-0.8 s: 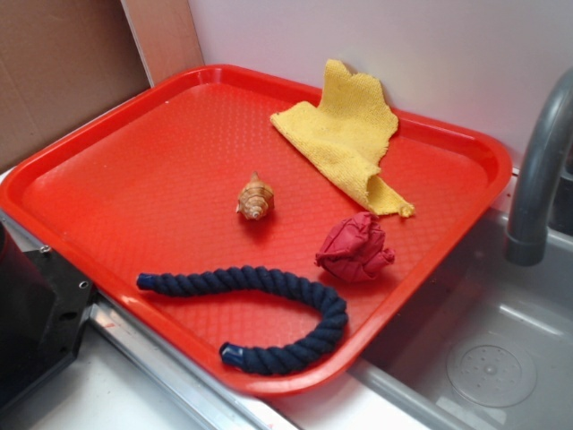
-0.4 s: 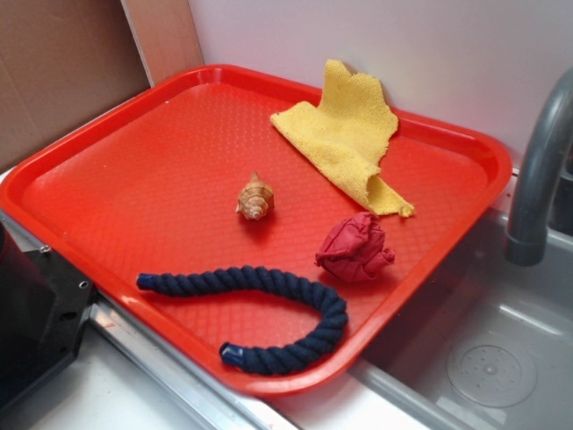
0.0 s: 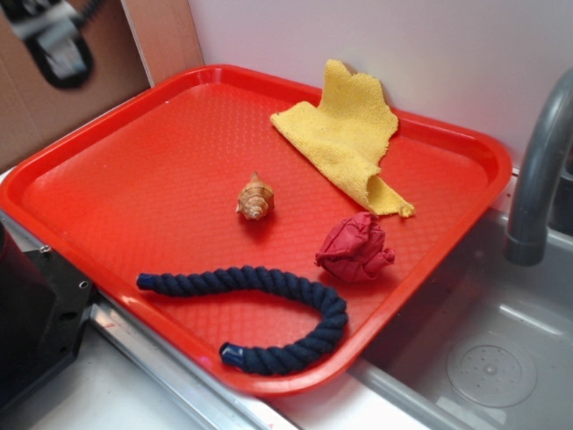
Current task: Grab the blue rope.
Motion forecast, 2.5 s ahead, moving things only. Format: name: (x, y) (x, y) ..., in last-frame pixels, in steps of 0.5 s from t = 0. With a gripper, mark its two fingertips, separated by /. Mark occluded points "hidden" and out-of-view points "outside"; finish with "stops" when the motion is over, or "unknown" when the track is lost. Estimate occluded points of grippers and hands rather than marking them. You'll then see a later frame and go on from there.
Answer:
blue rope: (295, 288) (296, 289) (296, 290) (298, 290) (272, 251) (189, 111)
robot's right gripper: (73, 59)/(94, 82) (217, 190)/(223, 234) (241, 266)/(237, 324) (246, 283)/(244, 313) (233, 270)/(234, 291) (143, 105)/(152, 114)

